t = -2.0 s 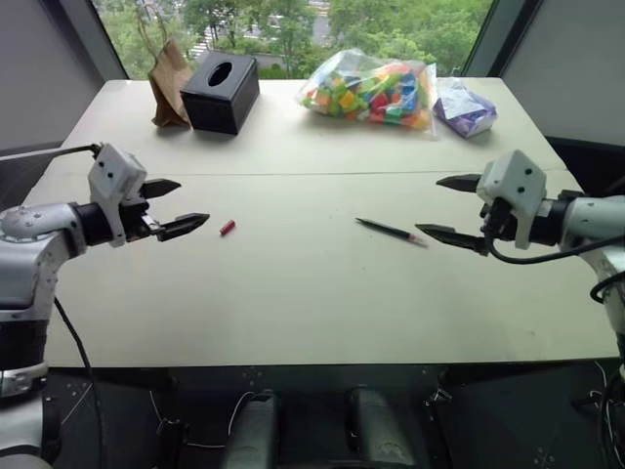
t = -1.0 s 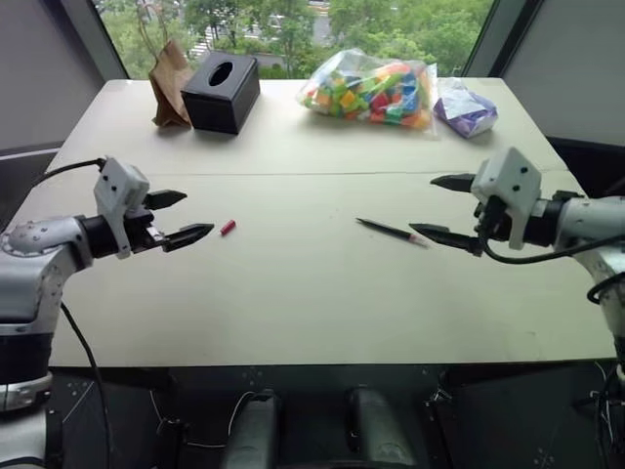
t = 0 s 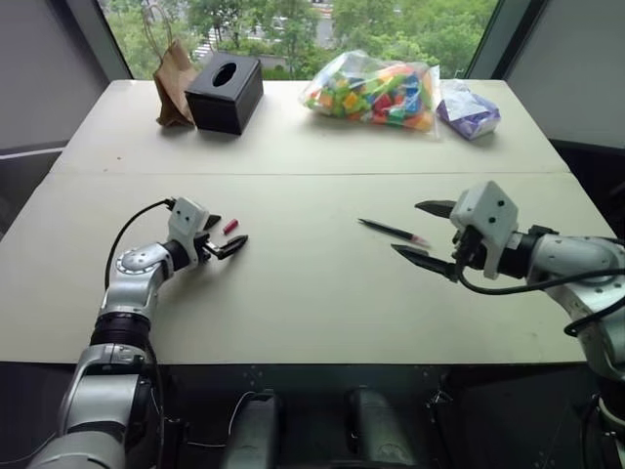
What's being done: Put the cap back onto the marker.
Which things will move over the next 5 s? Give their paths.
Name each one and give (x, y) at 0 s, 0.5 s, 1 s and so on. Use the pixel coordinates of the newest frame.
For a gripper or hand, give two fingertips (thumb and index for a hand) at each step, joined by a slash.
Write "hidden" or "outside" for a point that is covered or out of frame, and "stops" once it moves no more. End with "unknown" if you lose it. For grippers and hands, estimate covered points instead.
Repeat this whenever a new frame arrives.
red marker cap: (228, 228) (230, 228) (233, 232) (253, 206) (256, 200) (256, 200) (255, 201) (270, 209) (289, 208) (291, 226) (290, 225)
black marker: (393, 233) (393, 233) (393, 233) (393, 233) (393, 233) (393, 233) (393, 231) (387, 225) (363, 226) stops
left gripper: (222, 217)/(248, 235) (231, 220)/(243, 229) (236, 226)/(243, 232) (258, 200)/(263, 206) (261, 193)/(266, 201) (262, 193)/(267, 201) (261, 194)/(266, 202) (276, 203)/(280, 211) (296, 203)/(299, 211) (298, 221)/(300, 230) (297, 220)/(299, 230)
right gripper: (414, 205)/(391, 244) (416, 204)/(391, 243) (419, 202)/(394, 238) (415, 198)/(392, 227) (401, 210)/(382, 237) (396, 217)/(380, 239) (390, 226)/(386, 232) (385, 220)/(382, 228) (361, 222)/(360, 230) stops
human hand: outside outside outside outside (558, 148)/(554, 139) (559, 133)/(536, 122) (571, 168)/(541, 144) (590, 167)/(544, 144) stops

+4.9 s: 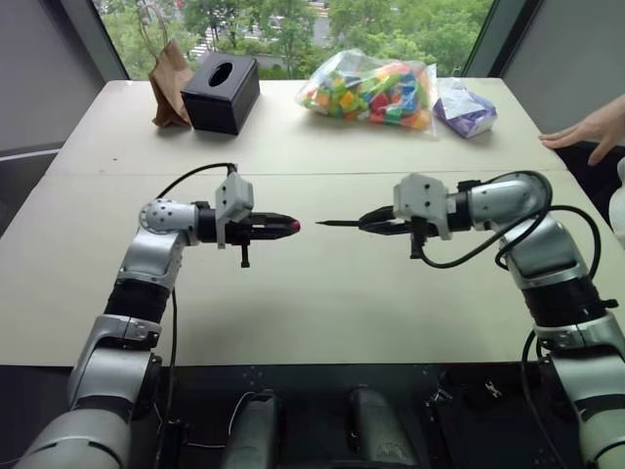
red marker cap: (289, 225) (292, 226) (296, 227) (297, 227) (301, 228) (297, 233) (294, 237) (292, 240) (293, 241) (295, 240) (296, 237)
black marker: (360, 224) (357, 225) (355, 225) (352, 226) (348, 229) (339, 234) (334, 238) stops
left gripper: (297, 220)/(299, 230) (300, 220)/(302, 230) (304, 222)/(306, 231) (305, 222)/(306, 231) (309, 223)/(311, 232) (306, 228)/(307, 237) (302, 232)/(303, 241) (301, 236)/(301, 244) (302, 237)/(302, 246) (303, 235)/(303, 245) (305, 233)/(306, 242)
right gripper: (359, 219)/(357, 228) (355, 220)/(354, 229) (353, 220)/(352, 229) (351, 221)/(349, 230) (347, 224)/(346, 233) (340, 229)/(338, 238) (336, 233)/(334, 242) stops
human hand: (590, 162)/(542, 144) (590, 163)/(544, 144) (589, 162)/(542, 144) (589, 162)/(542, 144) (588, 163)/(542, 144) (589, 163)/(543, 144) (588, 163)/(542, 144) (589, 163)/(542, 144) (593, 162)/(544, 144) (598, 158)/(545, 145) (604, 153)/(556, 146)

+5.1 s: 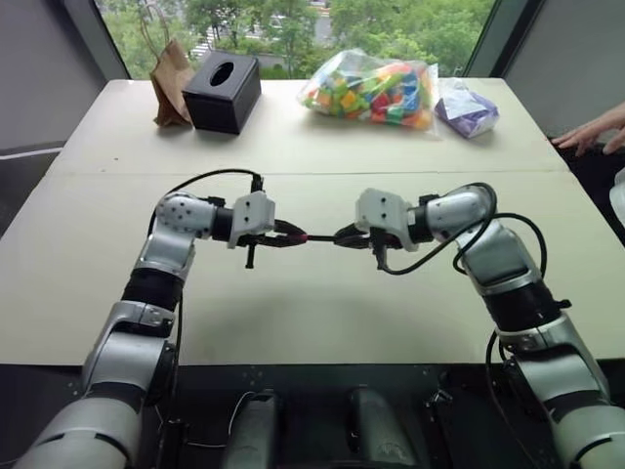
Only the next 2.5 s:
red marker cap: (297, 236) (351, 218) (435, 189) (480, 211) (474, 217) (474, 219)
black marker: (335, 239) (383, 226) (455, 210) (490, 237) (483, 242) (482, 244)
left gripper: (306, 233)/(307, 241) (306, 202)/(312, 249) (304, 193)/(318, 236) (306, 192)/(320, 234) (309, 199)/(320, 241) (311, 205)/(319, 248)
right gripper: (335, 234)/(333, 243) (386, 223)/(382, 231) (460, 207)/(452, 213) (493, 233)/(484, 237) (493, 235)/(476, 240) (518, 227)/(469, 236)

